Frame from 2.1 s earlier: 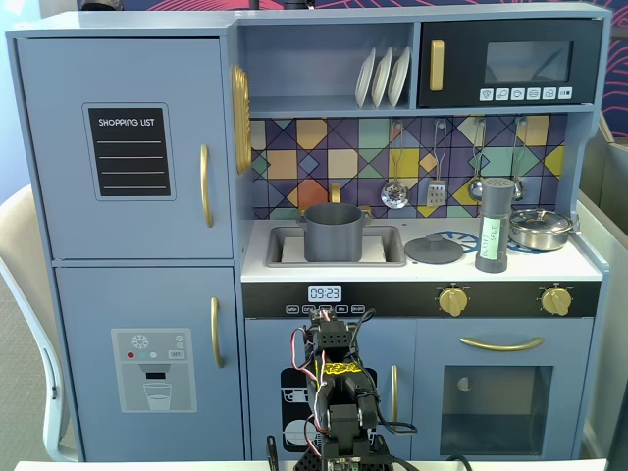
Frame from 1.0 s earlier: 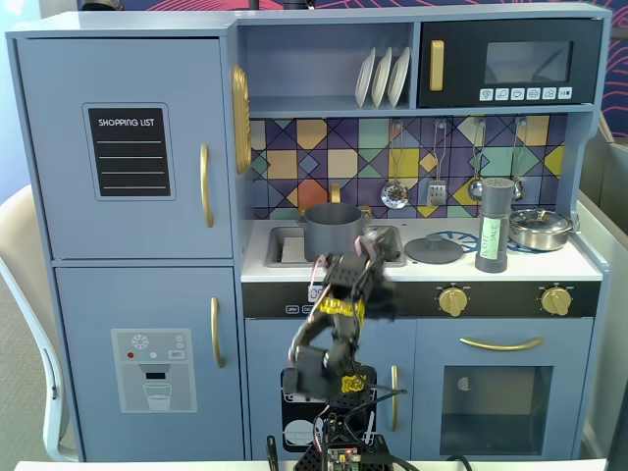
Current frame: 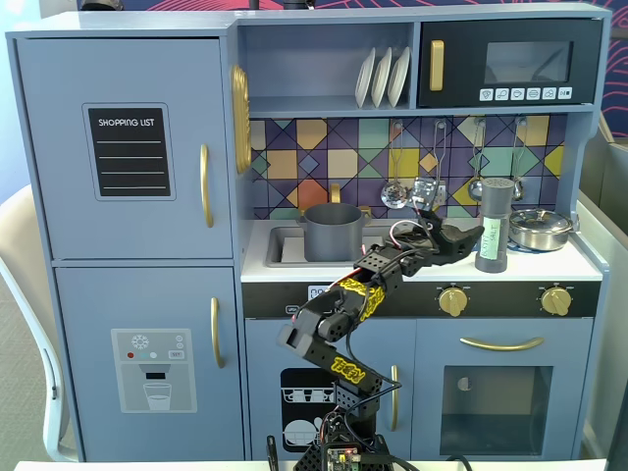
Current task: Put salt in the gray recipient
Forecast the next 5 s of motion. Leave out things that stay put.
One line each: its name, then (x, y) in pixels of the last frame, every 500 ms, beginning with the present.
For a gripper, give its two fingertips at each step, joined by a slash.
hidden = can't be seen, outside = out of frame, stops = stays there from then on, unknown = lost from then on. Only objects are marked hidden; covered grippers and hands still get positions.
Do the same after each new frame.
gray salt shaker with green label: (494, 225) (494, 225) (494, 225) (494, 225) (491, 219) (435, 170) (340, 147) (316, 154) (311, 166) (307, 174) (302, 163)
black robot gripper: (461, 229)/(484, 228) (468, 226)/(506, 226) (475, 222)/(514, 224) (482, 217)/(522, 219) (479, 211)/(515, 213) (424, 166)/(454, 170) (330, 136)/(349, 157) (313, 141)/(318, 164) (315, 153)/(306, 174) (317, 160)/(296, 180) (313, 150)/(291, 171)

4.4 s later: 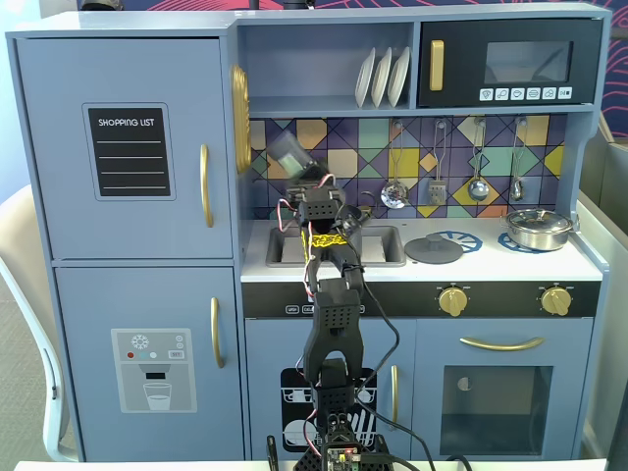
gray salt shaker with green label: (308, 176) (303, 165) (297, 155) (304, 169) (301, 172) (303, 171) (323, 164) (410, 159) (467, 197) (481, 215) (486, 222)
black robot gripper: (318, 162)/(297, 182) (314, 152)/(292, 173) (310, 142)/(287, 164) (316, 157)/(294, 177) (312, 159)/(291, 179) (314, 157)/(292, 178) (327, 146)/(321, 176) (397, 150)/(421, 168) (453, 192)/(487, 193) (468, 210)/(504, 209) (473, 217)/(510, 219)

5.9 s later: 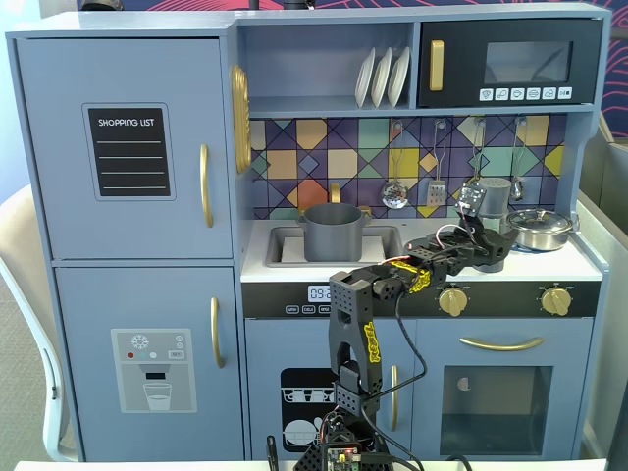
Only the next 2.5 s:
black robot gripper: (475, 222)/(518, 231) (446, 253)/(475, 264) (361, 312)/(373, 316) (333, 342)/(341, 342) stops

